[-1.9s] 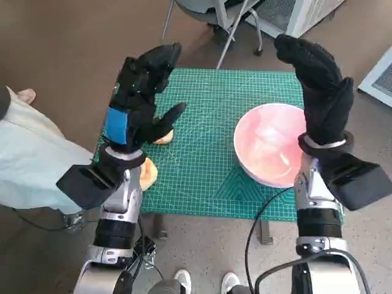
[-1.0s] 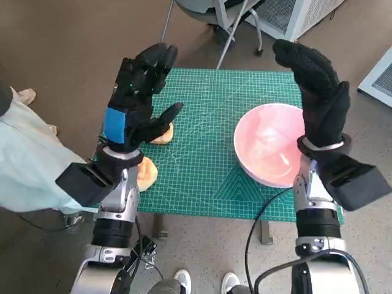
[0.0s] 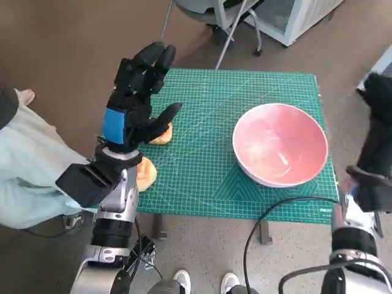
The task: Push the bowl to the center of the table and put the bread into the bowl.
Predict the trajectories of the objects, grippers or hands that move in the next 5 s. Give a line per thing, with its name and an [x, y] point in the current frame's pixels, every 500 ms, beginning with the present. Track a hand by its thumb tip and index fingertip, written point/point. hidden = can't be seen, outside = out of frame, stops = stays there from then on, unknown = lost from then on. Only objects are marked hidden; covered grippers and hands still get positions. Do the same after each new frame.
pink bowl: [281, 145] [281, 145] [269, 145] [255, 142] [235, 136] [219, 132] stops
left robot hand: [181, 105]/[173, 47] [182, 105]/[174, 48] [180, 106]/[172, 49] [175, 109]/[167, 52] [165, 113]/[155, 58] [154, 120]/[143, 66] [130, 148]/[130, 94] [119, 159]/[135, 112] [125, 140]/[142, 96] [136, 131]/[160, 91] [146, 135]/[166, 100]
right robot hand: [391, 116]/[370, 77] [391, 138]/[365, 112] [366, 134]/[339, 116] [344, 124]/[317, 111] [329, 106]/[301, 94] [316, 91]/[287, 80] [330, 76]/[300, 61] [338, 70]/[287, 40] [346, 78]/[287, 40] [347, 85]/[287, 45] [352, 94]/[292, 49]

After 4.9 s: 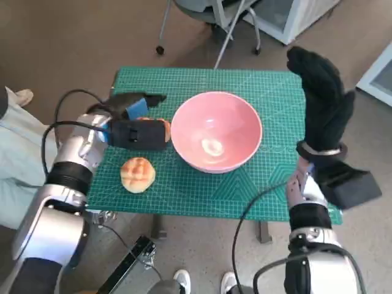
oblong ridged bread: [151, 129] [151, 129] [150, 132] [153, 91] [177, 71] [222, 88] [219, 120] [218, 139] stops
left robot hand: [145, 134]/[165, 97] [152, 139]/[167, 113] [151, 142]/[164, 119] [151, 107]/[167, 76] [173, 89]/[193, 55] [215, 101]/[240, 71] [208, 120]/[238, 94] [194, 131]/[228, 98] [164, 140]/[196, 86] [118, 171]/[146, 124] [125, 176]/[153, 137]
right robot hand: [352, 92]/[292, 49] [353, 99]/[293, 51] [354, 100]/[295, 51] [356, 101]/[295, 52] [357, 103]/[295, 54] [358, 107]/[296, 58] [360, 111]/[298, 61] [363, 114]/[301, 62] [364, 114]/[302, 62] [361, 113]/[299, 64] [359, 113]/[296, 66]

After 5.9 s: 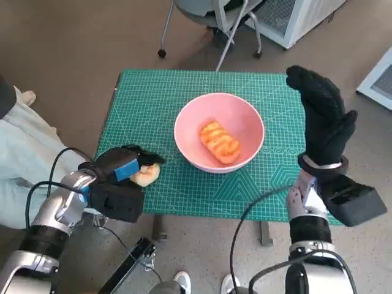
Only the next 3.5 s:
round bread bun: [143, 171] [157, 139] [170, 107] [182, 106] [194, 126] [206, 146] stops
left robot hand: [137, 186]/[165, 161] [153, 156]/[179, 128] [169, 126]/[192, 94] [184, 112]/[204, 70] [198, 108]/[214, 51] [213, 104]/[225, 33] [201, 99]/[196, 32] [186, 100]/[175, 36]
right robot hand: [355, 112]/[291, 69] [355, 113]/[292, 68] [356, 113]/[294, 68] [358, 113]/[296, 67] [361, 112]/[298, 65] [364, 111]/[301, 64] [364, 99]/[298, 50] [363, 85]/[293, 35]

